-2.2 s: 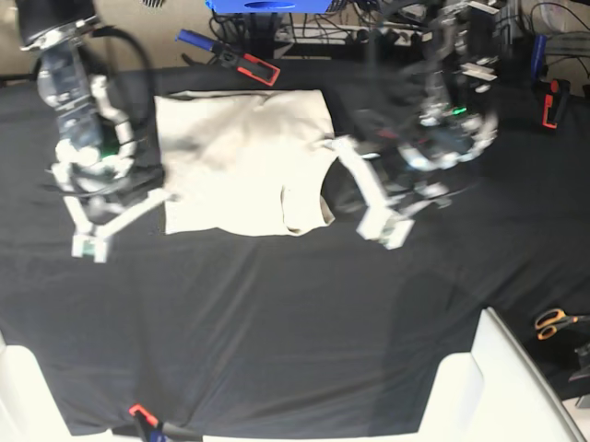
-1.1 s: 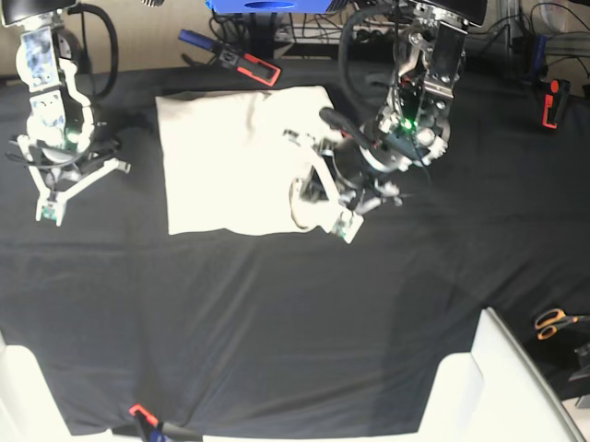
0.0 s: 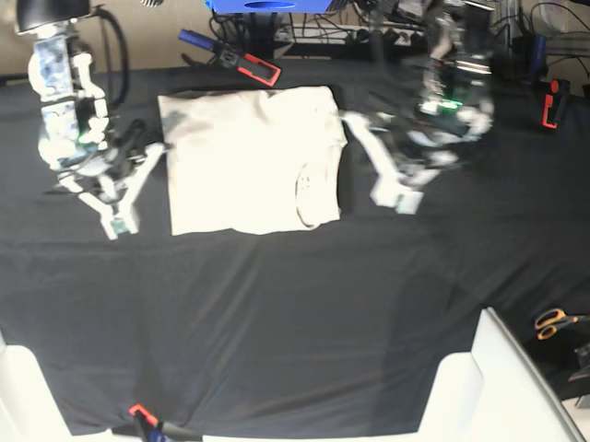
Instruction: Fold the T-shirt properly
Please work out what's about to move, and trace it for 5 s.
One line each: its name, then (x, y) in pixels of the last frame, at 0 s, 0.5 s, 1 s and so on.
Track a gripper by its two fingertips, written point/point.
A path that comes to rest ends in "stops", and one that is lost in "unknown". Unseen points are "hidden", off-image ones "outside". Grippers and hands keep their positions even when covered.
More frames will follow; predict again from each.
white folded T-shirt: (253, 161) (253, 161) (253, 161) (253, 161) (253, 161) (250, 162) (252, 161) (265, 172) (281, 187) (272, 205) (256, 205)
robot's left gripper: (362, 166)/(361, 166) (458, 170)/(458, 170) (435, 160)/(431, 159) (405, 156)/(366, 156) (346, 153)/(310, 152) (311, 160)/(274, 159) (282, 153)/(275, 153) (293, 183)/(286, 180) (307, 211)/(302, 204) (288, 247)/(286, 237) (253, 246)/(252, 236)
robot's right gripper: (137, 191)/(137, 191) (177, 163)/(176, 163) (94, 193)/(94, 193) (70, 188)/(39, 182) stops

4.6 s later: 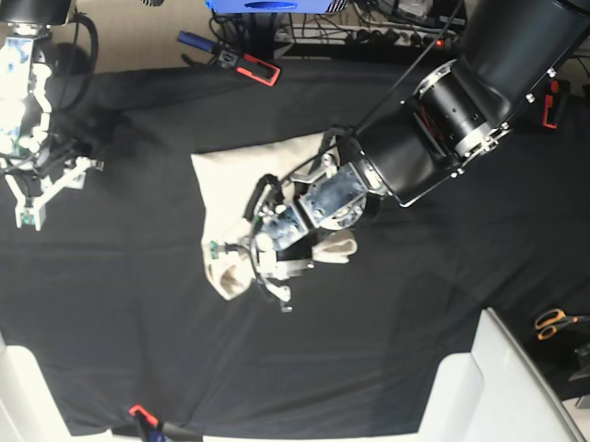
white folded T-shirt: (270, 210) (257, 207) (260, 211) (261, 220) (262, 226) stops
robot's left gripper: (279, 250)/(278, 240) (252, 245)/(252, 236) (260, 245)/(260, 235) (263, 289)/(261, 231) (250, 333)/(241, 288) (292, 242)/(292, 242) (282, 266)/(281, 266) (283, 282)/(283, 282) (259, 272)/(259, 272) (298, 190)/(298, 190) (315, 167)/(315, 167)

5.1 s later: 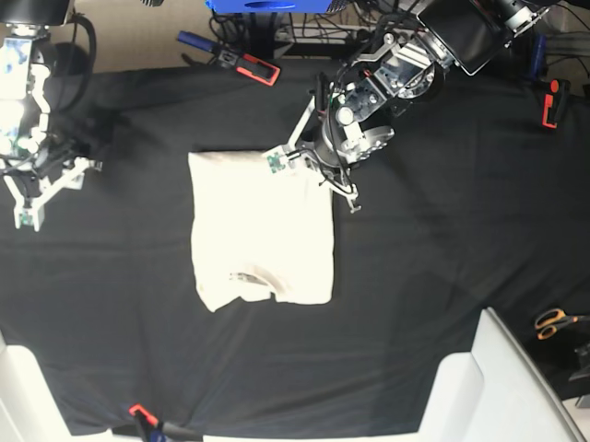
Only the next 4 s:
robot's left gripper: (315, 166)/(315, 166) (323, 198)/(323, 198) (453, 172)/(453, 172) (442, 138)/(442, 138) (439, 141)/(439, 141) (393, 107)/(392, 107) (392, 6)/(392, 6) outside outside
robot's right gripper: (72, 186)/(40, 180) (74, 186)/(42, 182) (156, 202)/(154, 202) (216, 184)/(215, 184) (193, 166)/(192, 166) (117, 173)/(116, 174) (109, 69)/(108, 69) outside outside

